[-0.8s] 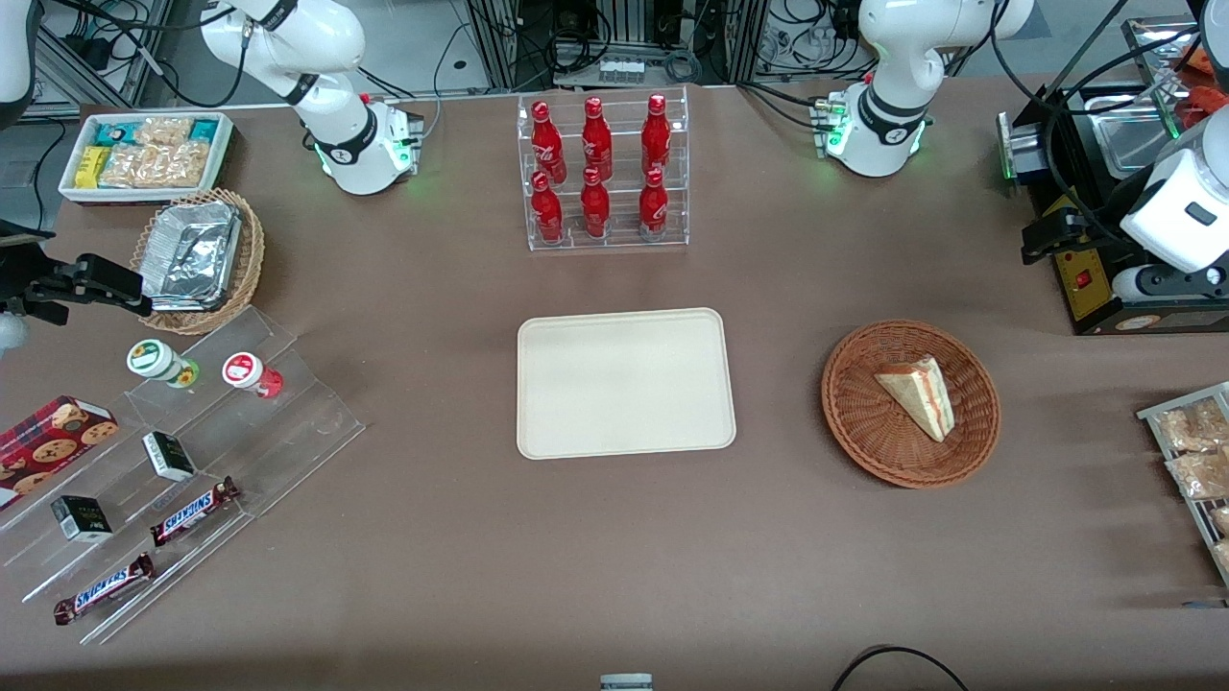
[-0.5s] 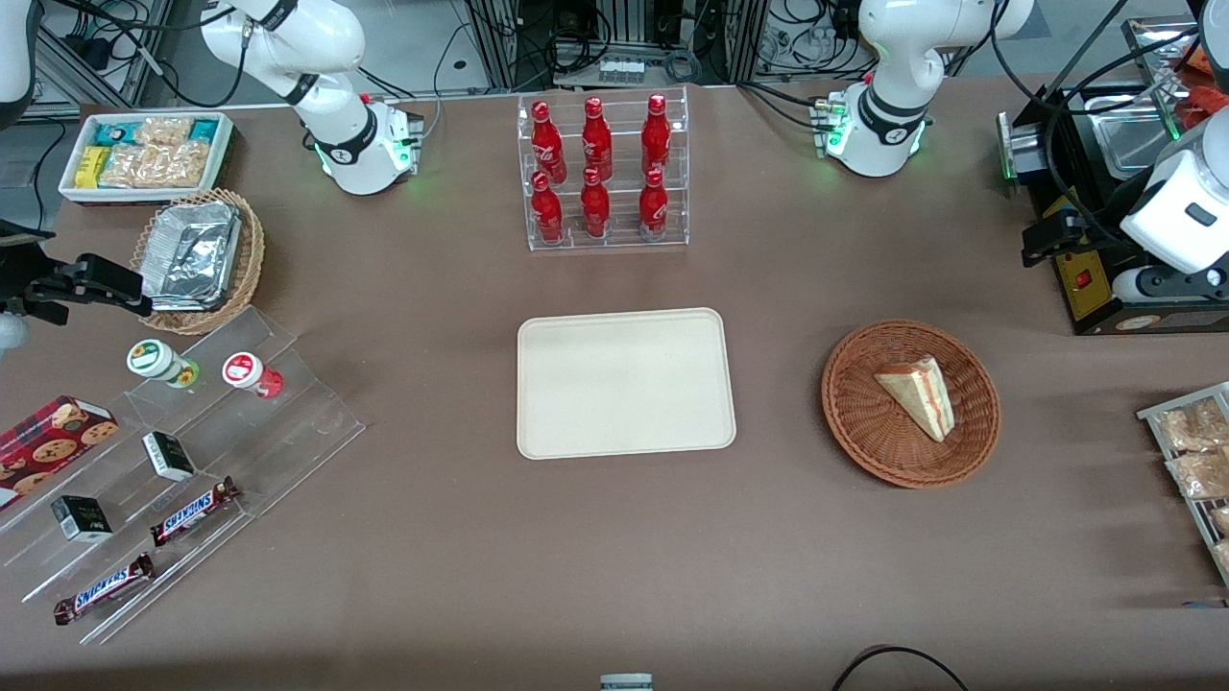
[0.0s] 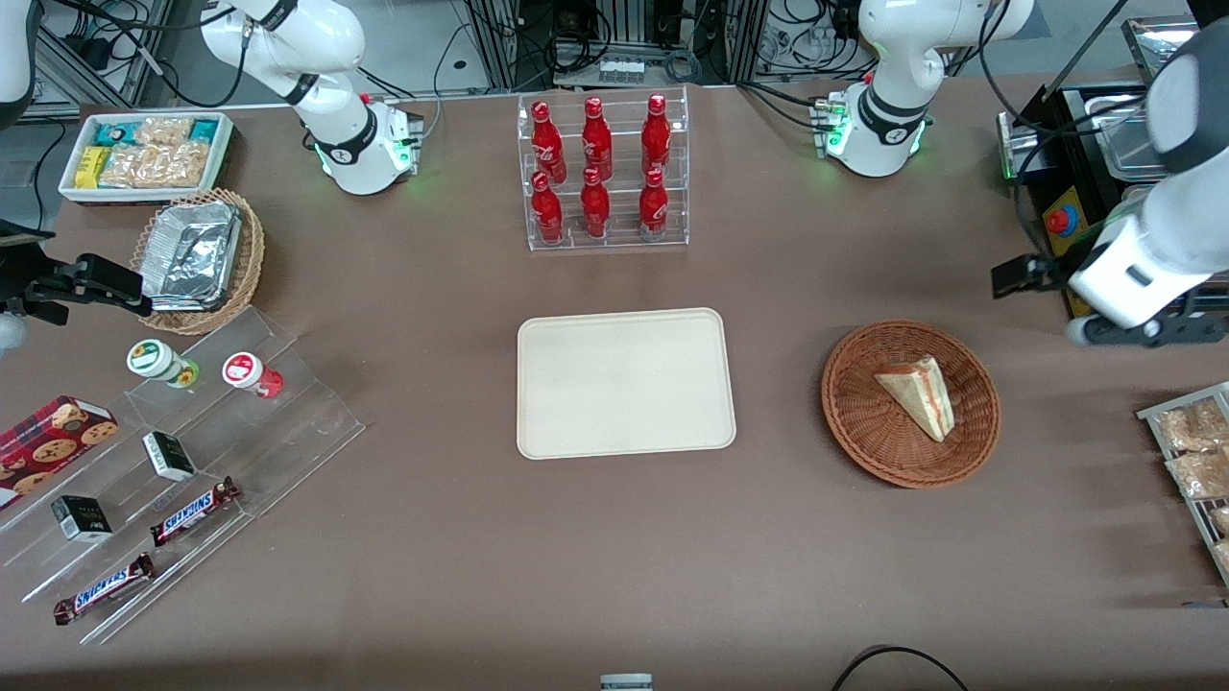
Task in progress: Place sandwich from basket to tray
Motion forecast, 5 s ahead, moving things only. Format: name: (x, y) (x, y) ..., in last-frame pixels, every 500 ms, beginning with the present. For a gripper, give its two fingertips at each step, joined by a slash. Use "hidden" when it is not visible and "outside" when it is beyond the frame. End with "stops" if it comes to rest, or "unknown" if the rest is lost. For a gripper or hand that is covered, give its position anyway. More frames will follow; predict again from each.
triangular sandwich: (918, 393) (918, 393) (918, 393) (918, 393) (918, 393) (918, 393) (918, 393) (918, 393) (923, 386) (882, 373) (764, 374)
gripper: (997, 292)/(1070, 290) (962, 336)/(1027, 333) (941, 373)/(1002, 368) (929, 384)/(982, 363) (908, 384)/(954, 359) (908, 385)/(951, 358) (902, 392)/(944, 366) (903, 393)/(937, 370) (915, 377)/(928, 367) (881, 353)/(889, 349) (755, 340)/(765, 338)

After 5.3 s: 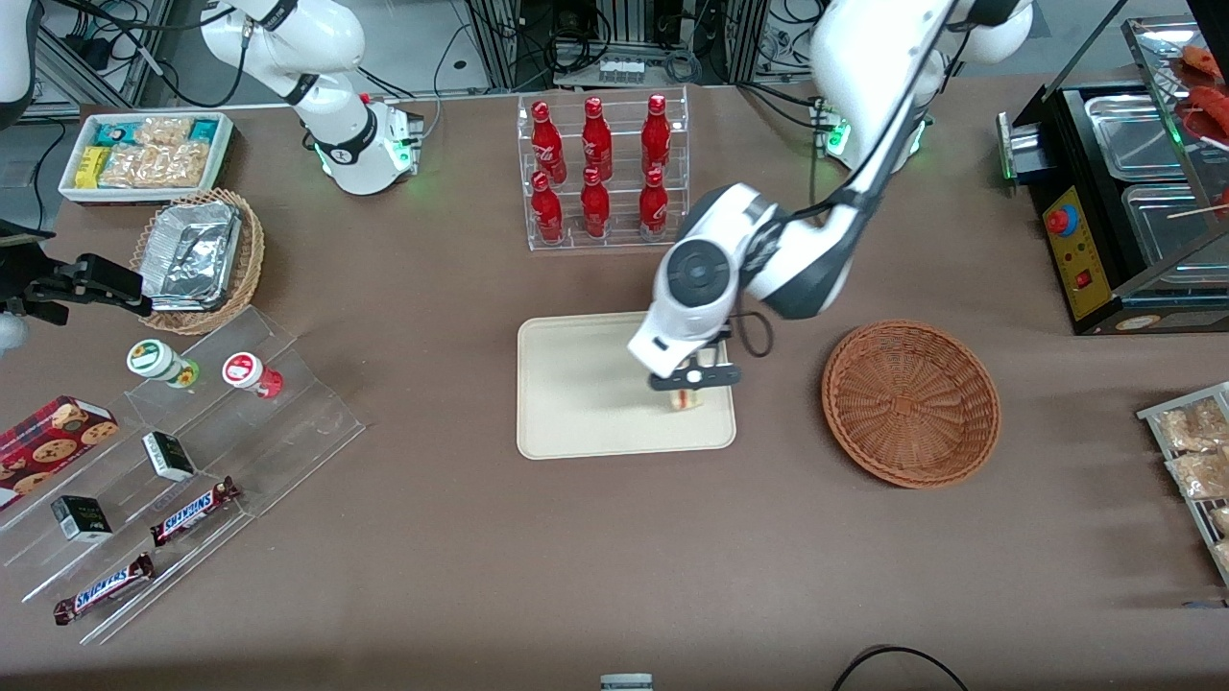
triangular sandwich: (682, 374) (643, 377) (623, 380) stops
gripper: (680, 346)/(689, 345) (626, 352)/(635, 351) (621, 355)/(629, 355) (616, 364)/(624, 363) (613, 365)/(628, 364) (591, 365)/(641, 361) (609, 333)/(667, 335) (668, 333)/(727, 343) (757, 344)/(823, 357) (830, 356)/(899, 363) (920, 310)/(992, 315)

